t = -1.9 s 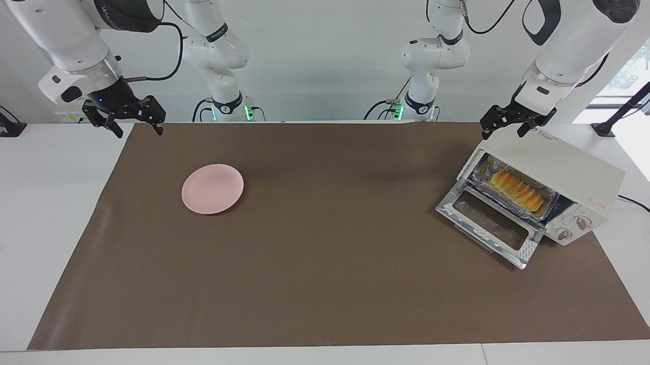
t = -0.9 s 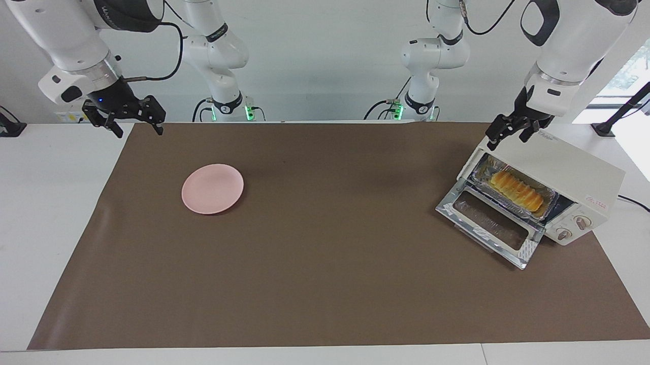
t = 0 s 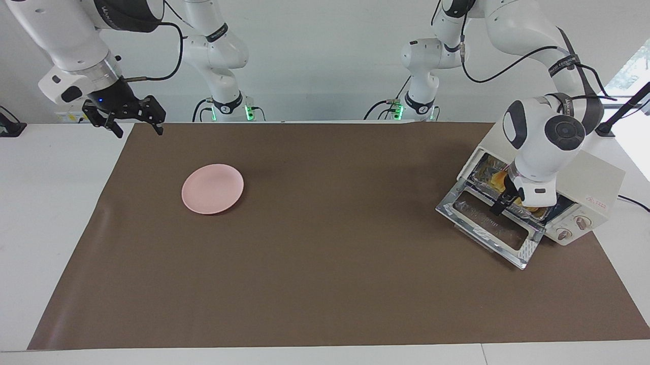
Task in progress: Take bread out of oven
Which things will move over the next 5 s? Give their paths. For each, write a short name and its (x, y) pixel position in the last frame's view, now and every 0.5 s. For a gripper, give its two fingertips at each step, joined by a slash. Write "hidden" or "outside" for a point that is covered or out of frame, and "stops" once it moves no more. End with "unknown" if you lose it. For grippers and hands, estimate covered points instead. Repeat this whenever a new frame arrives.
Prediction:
foil tray: (513, 189) (513, 189) (515, 195) (473, 209) (384, 212) (362, 213) stops
golden ridged bread: (517, 191) (517, 191) (518, 197) (475, 215) (381, 218) (361, 220) stops
robot's left gripper: (497, 213)/(515, 193) (490, 213)/(504, 198) (498, 205)/(499, 204) (460, 218)/(460, 218) (351, 211)/(352, 211) (337, 217)/(339, 217) (363, 209)/(388, 201) (488, 154)/(518, 142) (492, 141)/(525, 132) (491, 127)/(523, 121) (491, 129)/(524, 124)
robot's right gripper: (122, 135)/(159, 132) (124, 133)/(160, 131) (124, 133)/(161, 131) (122, 133)/(159, 131) (122, 133)/(158, 131) (122, 133)/(158, 131) (136, 135)/(172, 133) (226, 160)/(260, 159) (294, 181)/(324, 181) (315, 212)/(344, 212) (314, 224)/(341, 223)

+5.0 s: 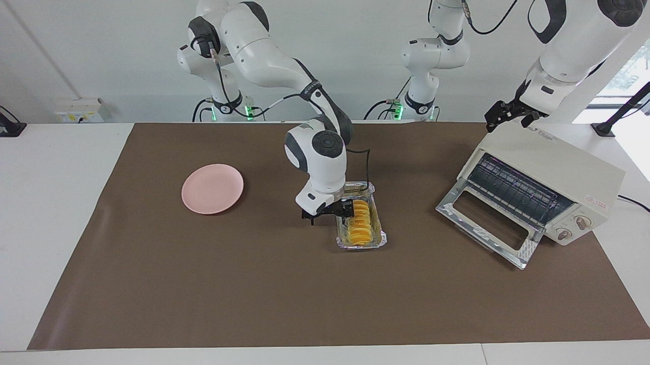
foil tray: (357, 215) (355, 215) (350, 213) (318, 222) (232, 250) (203, 265) (201, 266) stops
golden ridged bread: (359, 222) (356, 222) (350, 220) (317, 228) (235, 257) (209, 272) (208, 273) (208, 273) (207, 274) stops
robot's right gripper: (315, 224)/(342, 223) (328, 224)/(335, 224) (328, 221)/(328, 221) (269, 227)/(269, 227) (202, 258)/(203, 258) (181, 273)/(182, 273) (166, 257)/(191, 252) (176, 256)/(210, 251) (183, 264)/(216, 260) (190, 266)/(221, 262) (194, 267)/(212, 265)

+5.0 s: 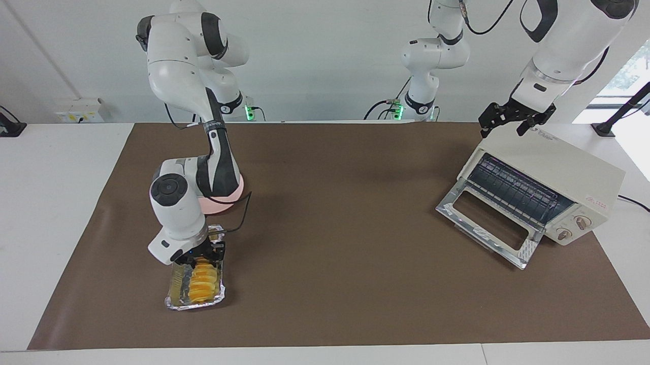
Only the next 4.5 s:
golden ridged bread: (203, 276) (198, 274) (197, 262) (195, 223) (207, 190) (213, 190) (218, 190) stops
robot's right gripper: (194, 267)/(213, 265) (197, 263)/(201, 262) (196, 241)/(200, 241) (200, 197)/(204, 197) (212, 178)/(215, 178) (216, 182)/(220, 182) (207, 182)/(226, 181) (178, 172)/(209, 170) (150, 135)/(186, 131) (133, 123)/(170, 119)

